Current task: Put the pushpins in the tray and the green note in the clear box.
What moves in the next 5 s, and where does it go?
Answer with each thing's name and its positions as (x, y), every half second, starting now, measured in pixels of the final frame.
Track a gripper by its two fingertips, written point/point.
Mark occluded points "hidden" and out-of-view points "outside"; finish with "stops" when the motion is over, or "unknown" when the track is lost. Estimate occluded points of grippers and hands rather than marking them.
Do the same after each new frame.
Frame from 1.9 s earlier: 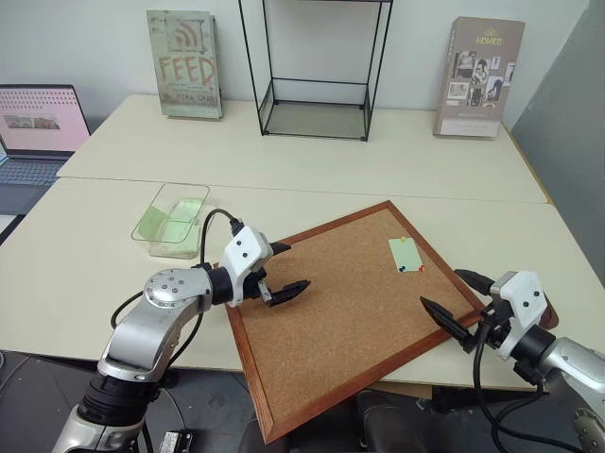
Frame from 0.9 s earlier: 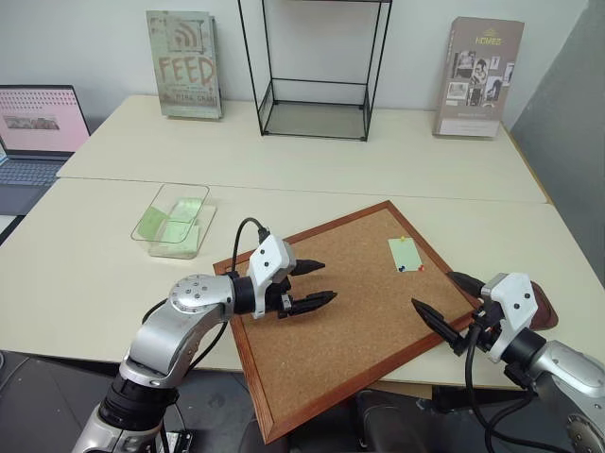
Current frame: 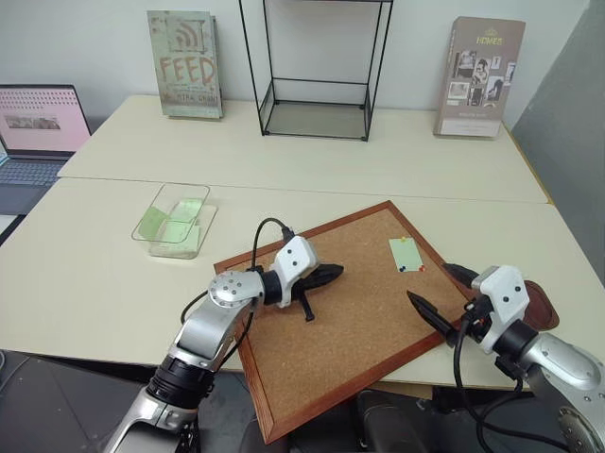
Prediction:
yellow pushpin: (403, 239) (403, 239) (403, 239) hidden hidden hidden hidden (528, 298) stops
left gripper: (344, 270)/(343, 267) (355, 276)/(354, 275) (362, 287)/(361, 285) (362, 289)/(361, 287) (361, 290)/(360, 288) stops
right gripper: (406, 291)/(442, 264) (398, 264)/(432, 245) (387, 238)/(417, 226) (393, 236)/(409, 231) (407, 241)/(413, 238) (455, 265)/(460, 262) (503, 289)/(508, 286) (522, 304)/(534, 294) (501, 301)/(521, 285) (453, 280)/(476, 268) (414, 264)/(439, 256)

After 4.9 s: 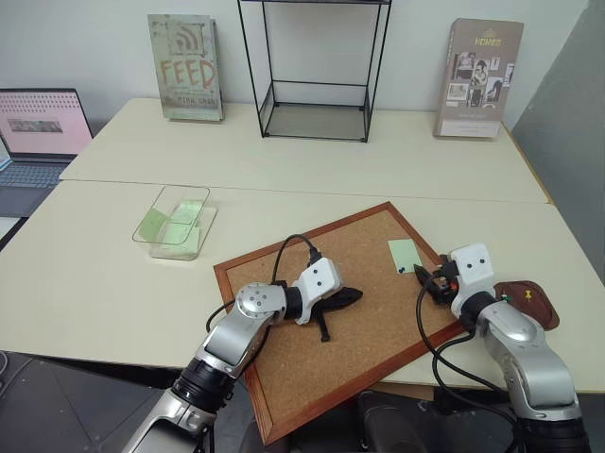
left gripper: (363, 293)/(362, 292) (363, 293)/(362, 292) (363, 294)/(362, 292) (365, 295)/(364, 293) (365, 295)/(364, 293) (364, 295)/(363, 293) (365, 295)/(364, 293) (365, 295)/(364, 293) (365, 295)/(364, 293) (365, 295)/(364, 293) (371, 269)/(367, 259)
right gripper: (414, 264)/(441, 255) (416, 267)/(427, 262) (414, 258)/(418, 255) (460, 268)/(464, 265) (511, 297)/(515, 294) (522, 309)/(542, 298) (445, 285)/(477, 270) (396, 272)/(422, 260) (399, 270)/(406, 266) (398, 260)/(403, 258) (399, 242)/(403, 239)

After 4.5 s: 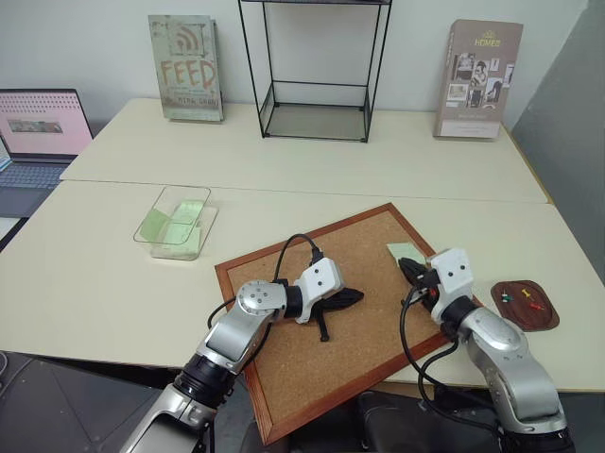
green note: (407, 256) (400, 248) (397, 239) (393, 233) (390, 233) (394, 235) (399, 243) (405, 250) (406, 252) (371, 243) (288, 226)
left gripper: (365, 295)/(364, 293) (371, 269)/(367, 259) (383, 254)/(374, 235) (395, 252)/(381, 228) (400, 247)/(385, 232) (398, 246)/(391, 240) (399, 251)/(394, 247) (401, 257)/(396, 253) (403, 259)/(398, 255) (368, 247)/(363, 244) (285, 226)/(280, 224)
right gripper: (398, 260)/(403, 258) (399, 242)/(403, 239) (400, 226)/(403, 223) (398, 219)/(401, 216) (394, 215)/(398, 212) (398, 212)/(401, 208) (473, 256)/(476, 252) (520, 296)/(524, 292) (520, 313)/(538, 298) (482, 295)/(512, 273) (408, 275)/(432, 246)

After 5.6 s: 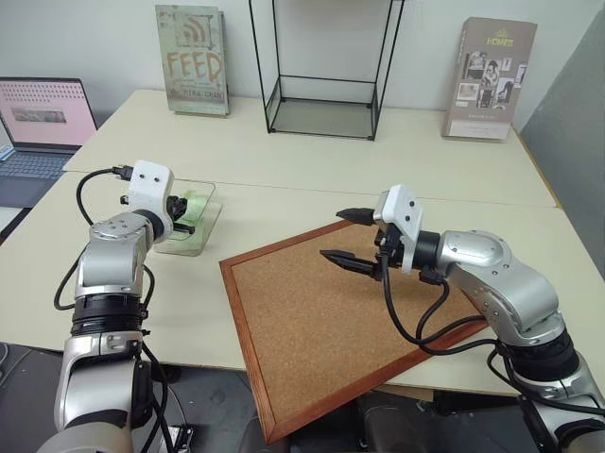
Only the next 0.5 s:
left gripper: (186, 201)/(181, 200) (218, 184)/(185, 186)

